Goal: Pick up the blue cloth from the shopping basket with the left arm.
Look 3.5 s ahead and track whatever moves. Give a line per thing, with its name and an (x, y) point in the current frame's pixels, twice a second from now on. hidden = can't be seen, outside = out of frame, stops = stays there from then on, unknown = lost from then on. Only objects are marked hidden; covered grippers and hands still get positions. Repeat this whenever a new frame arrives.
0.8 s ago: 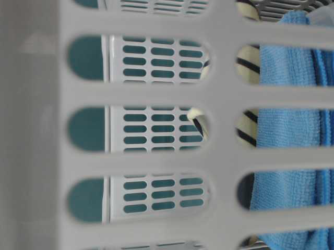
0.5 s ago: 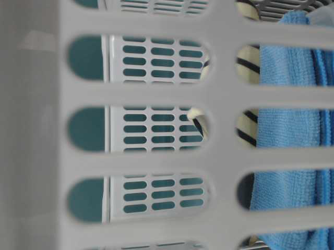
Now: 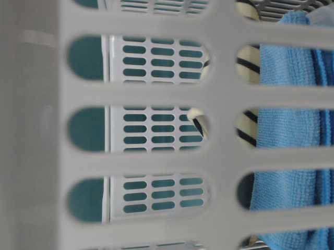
blue cloth: (299, 133) (299, 133) (279, 137) (183, 155) (87, 174) (37, 176) (53, 170) (63, 190)

